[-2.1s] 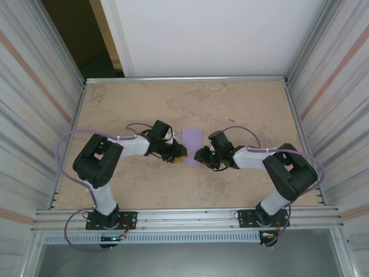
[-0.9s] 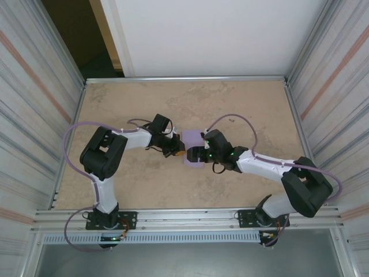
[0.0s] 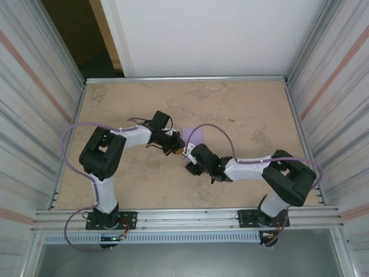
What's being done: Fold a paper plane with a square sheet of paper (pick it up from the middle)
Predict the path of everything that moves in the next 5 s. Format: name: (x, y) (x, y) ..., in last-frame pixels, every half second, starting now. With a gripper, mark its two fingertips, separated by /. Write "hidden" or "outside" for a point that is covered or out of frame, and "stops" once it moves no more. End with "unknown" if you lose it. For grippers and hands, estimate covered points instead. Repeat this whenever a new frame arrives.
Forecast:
robot's left gripper: (186, 150)/(186, 150) (186, 150)/(186, 150) (178, 148)/(182, 144) (177, 139)/(181, 136) (183, 146)/(185, 146) (183, 147)/(184, 147) (183, 147)/(184, 147) (184, 148)/(185, 148) (184, 148)/(185, 147) (184, 148)/(186, 147) (186, 145)/(188, 144)
robot's right gripper: (188, 163)/(196, 155) (189, 159)/(193, 155) (190, 159)/(191, 159) (189, 164)/(189, 164) (186, 170)/(186, 170) (187, 166)/(187, 166) (193, 163)/(193, 163) stops

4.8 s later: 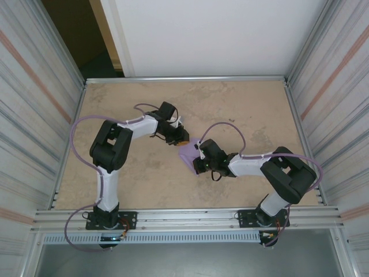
robot's left gripper: (187, 143)/(189, 142) (181, 150)/(185, 148) (185, 158)/(186, 157) (186, 160)/(188, 158) (187, 160)/(188, 159) (186, 161)/(187, 160) stops
robot's right gripper: (195, 163)/(195, 163) (194, 162)/(194, 162) (193, 162)/(193, 162) (193, 162)/(193, 162) (193, 162)/(193, 162) (192, 162)/(192, 162) (192, 162)/(192, 162) (191, 163)/(195, 162) (194, 157)/(197, 156) (187, 166)/(187, 166) (187, 166)/(187, 166)

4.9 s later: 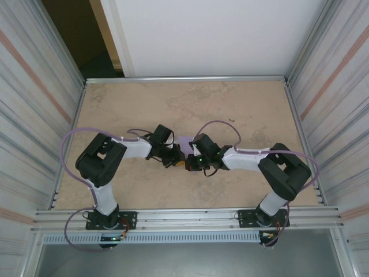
robot's left gripper: (185, 163)/(186, 162) (185, 163)/(186, 162) (185, 163)/(185, 163) (185, 163)/(185, 163) (185, 162)/(185, 162) (185, 162)/(185, 162) (185, 161)/(186, 161) (186, 159)/(186, 159) (180, 154)/(181, 154) (171, 144)/(172, 144) (164, 142)/(167, 140)
robot's right gripper: (186, 166)/(186, 166) (187, 166)/(187, 166) (188, 168)/(188, 168) (193, 176)/(193, 176) (192, 170)/(192, 170) (190, 167)/(191, 167) (191, 168)/(191, 168) (191, 168)/(191, 168) (190, 168)/(190, 168) (190, 167)/(190, 167) (187, 153)/(193, 153)

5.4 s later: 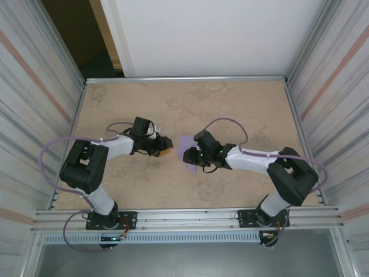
purple sheet of paper: (188, 152) (188, 152) (189, 152) (189, 152) (190, 152) (189, 150) (186, 149) (178, 148) stops
robot's left gripper: (169, 151)/(174, 147) (174, 156)/(179, 152) (178, 155)/(181, 153) (177, 155)/(181, 152) (181, 153)/(183, 152) (183, 152)/(184, 152) (180, 150)/(180, 150) (174, 151)/(174, 151) stops
robot's right gripper: (185, 158)/(191, 159) (189, 159)/(193, 161) (189, 159)/(193, 161) (189, 159)/(193, 161) (190, 159)/(193, 160) (189, 159)/(193, 160) (186, 155)/(194, 153) (181, 164)/(186, 161) (180, 163)/(185, 160) (182, 161)/(185, 159) (183, 160)/(186, 158)

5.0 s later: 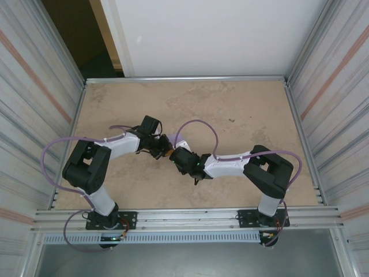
robot's left gripper: (173, 152)/(174, 151) (174, 148)/(175, 148) (168, 147)/(172, 143) (164, 151)/(166, 148) (172, 154)/(174, 152) (171, 155)/(173, 153) (171, 155)/(173, 153) (168, 154)/(170, 151) (158, 157)/(161, 154) (167, 156)/(171, 153) (175, 154)/(179, 150)

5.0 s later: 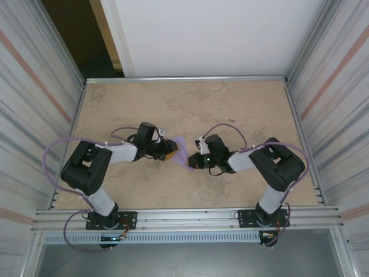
robot's left gripper: (175, 154)/(179, 150) (178, 153)/(183, 149) (176, 156)/(181, 152) (176, 155)/(183, 151) (176, 156)/(183, 152) (176, 157)/(184, 153) (176, 155)/(185, 151) (175, 145)/(183, 141) (184, 146)/(186, 145) (186, 150)/(188, 149) (187, 149)/(188, 149)

